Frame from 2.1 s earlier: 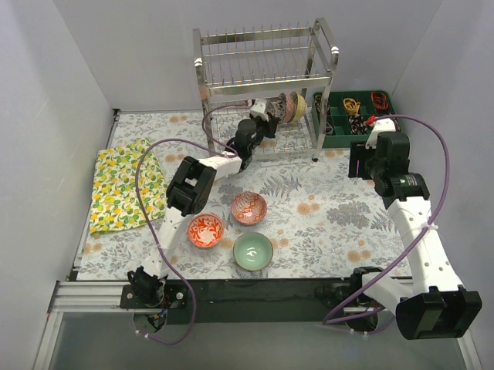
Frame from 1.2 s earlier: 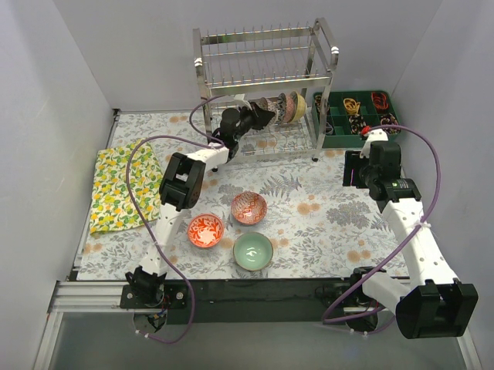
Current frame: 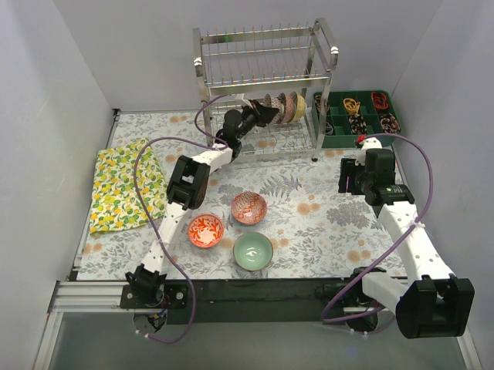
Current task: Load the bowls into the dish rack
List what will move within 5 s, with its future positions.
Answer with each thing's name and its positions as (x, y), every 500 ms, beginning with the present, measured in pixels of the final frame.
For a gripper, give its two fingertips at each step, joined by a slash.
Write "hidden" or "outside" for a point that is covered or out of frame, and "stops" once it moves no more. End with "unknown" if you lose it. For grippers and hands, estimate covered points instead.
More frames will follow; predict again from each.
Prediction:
pale green bowl: (253, 251) (253, 251) (253, 251) (253, 251) (253, 251) (253, 251) (253, 251) (253, 251) (255, 252) (261, 253) (270, 227)
robot's left gripper: (276, 109)/(277, 109) (268, 113)/(272, 113) (265, 114)/(272, 113) (263, 116)/(276, 116) (257, 118)/(277, 121) (253, 166)/(269, 182) (249, 228)/(248, 250) (249, 258)/(243, 275) (250, 270)/(247, 277) (254, 272)/(252, 275) (285, 252)/(284, 256)
robot's right gripper: (340, 182)/(359, 182) (340, 184)/(359, 184) (339, 184)/(358, 184) (339, 183)/(358, 183) (339, 181)/(360, 181) (341, 185)/(370, 184) (344, 194)/(372, 191) stops

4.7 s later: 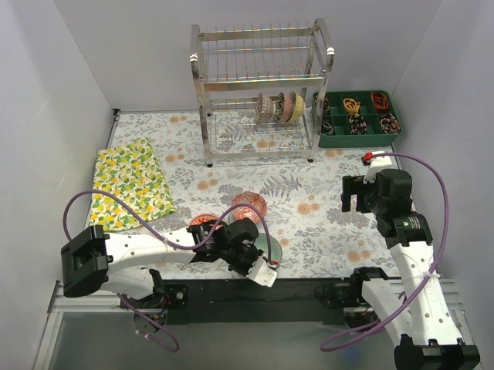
pale green bowl: (263, 251) (275, 211) (287, 170) (293, 151) (294, 147) (295, 135) (291, 133) (295, 132) (300, 132) stops
robot's left gripper: (259, 269)/(257, 272) (300, 227)/(300, 230) (293, 164)/(294, 166) (293, 139)/(294, 140) (294, 137)/(295, 136) (292, 123)/(293, 121) (284, 120)/(284, 118) (285, 119)/(286, 118) (296, 119)/(297, 118) (297, 119)/(298, 117) (291, 123)/(296, 115)
robot's right gripper: (343, 196)/(370, 192) (344, 196)/(372, 192) (351, 189)/(380, 187) (358, 181)/(386, 181) (360, 175)/(389, 173) stops

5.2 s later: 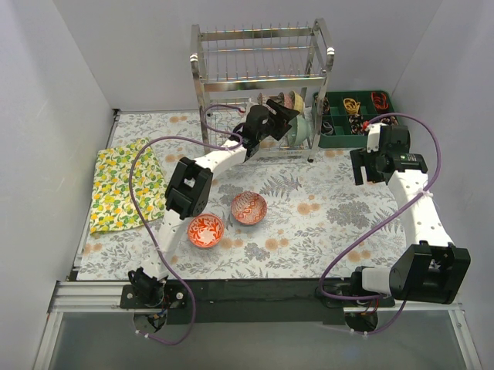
blue zigzag bowl with red interior: (249, 208) (249, 208) (249, 208) (249, 208) (249, 208) (249, 208) (252, 205) (286, 159) (276, 148) (284, 138) (286, 125)
robot's left gripper: (290, 125)/(298, 112) (279, 142)/(291, 130) (268, 196)/(276, 215) (254, 208)/(255, 226) (248, 220)/(248, 232) (247, 222)/(247, 228) (251, 221)/(251, 222) (291, 170)/(291, 171) (283, 145)/(284, 146) (285, 138)/(286, 138) (285, 115)/(286, 114)
robot's right gripper: (359, 179)/(386, 174) (355, 182)/(381, 179) (347, 186)/(374, 183) (343, 186)/(370, 183) (342, 190)/(369, 187) (341, 192)/(368, 190) (341, 192)/(368, 190) (343, 191)/(369, 189) (349, 187)/(376, 186) (353, 184)/(381, 181) (355, 180)/(382, 177)

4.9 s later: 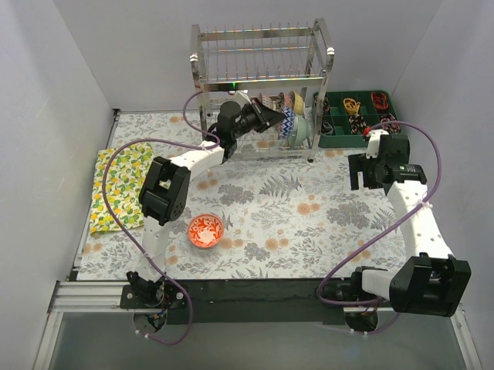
blue zigzag bowl with red interior: (286, 123) (288, 131) (286, 131) (284, 131) (282, 131) stops
robot's left gripper: (285, 116)/(286, 115) (284, 124)/(285, 123) (282, 122)/(282, 121) (280, 123)/(281, 123) (279, 124)/(280, 123) (274, 130)/(280, 126) (258, 137)/(269, 134) (237, 181)/(245, 199) (215, 229)/(213, 247) (204, 237)/(202, 251) (203, 242)/(203, 244)
robot's right gripper: (354, 183)/(381, 180) (356, 179)/(383, 175) (355, 179)/(381, 174) (352, 179)/(378, 174) (352, 178)/(379, 173) (353, 177)/(380, 171) (354, 180)/(382, 175) (350, 190)/(378, 186) (343, 189)/(369, 185) (337, 177)/(362, 174) (336, 174)/(360, 171)

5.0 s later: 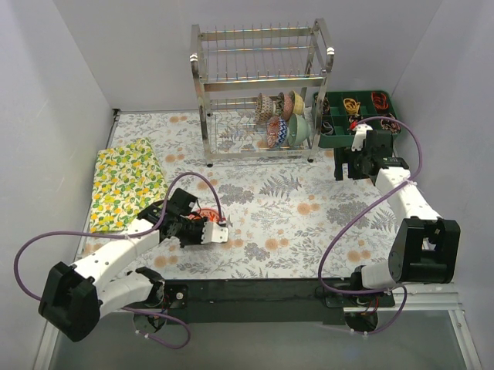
orange and white floral bowl: (206, 225) (211, 197) (248, 153) (261, 144) (265, 137) (264, 136) (264, 133) (263, 133) (261, 133) (258, 133) (257, 133)
robot's left gripper: (203, 241)/(203, 242) (213, 213)/(213, 215) (252, 163)/(253, 165) (265, 152)/(266, 152) (267, 136)/(268, 136) (261, 132)/(262, 131) (265, 128)/(266, 128) (264, 128)/(265, 128) (260, 130)/(261, 130) (255, 136)/(260, 135) (245, 136)/(254, 135)
robot's right gripper: (336, 174)/(360, 171) (335, 172)/(360, 170) (335, 173)/(360, 171) (335, 173)/(359, 170) (334, 183)/(357, 179) (321, 188)/(344, 181) (318, 189)/(340, 182) (315, 189)/(337, 181) (313, 188)/(335, 180) stops

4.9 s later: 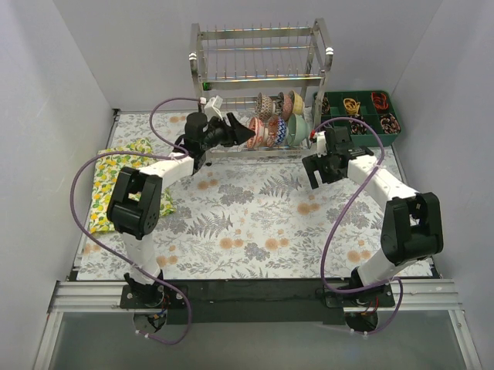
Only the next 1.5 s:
robot's left gripper: (246, 134)/(255, 133) (229, 168)/(240, 177) (185, 174)/(207, 188) (152, 186)/(177, 188)
robot's right gripper: (312, 185)/(335, 177) (311, 177)/(334, 169) (321, 172)/(347, 165) (329, 185)/(357, 178)

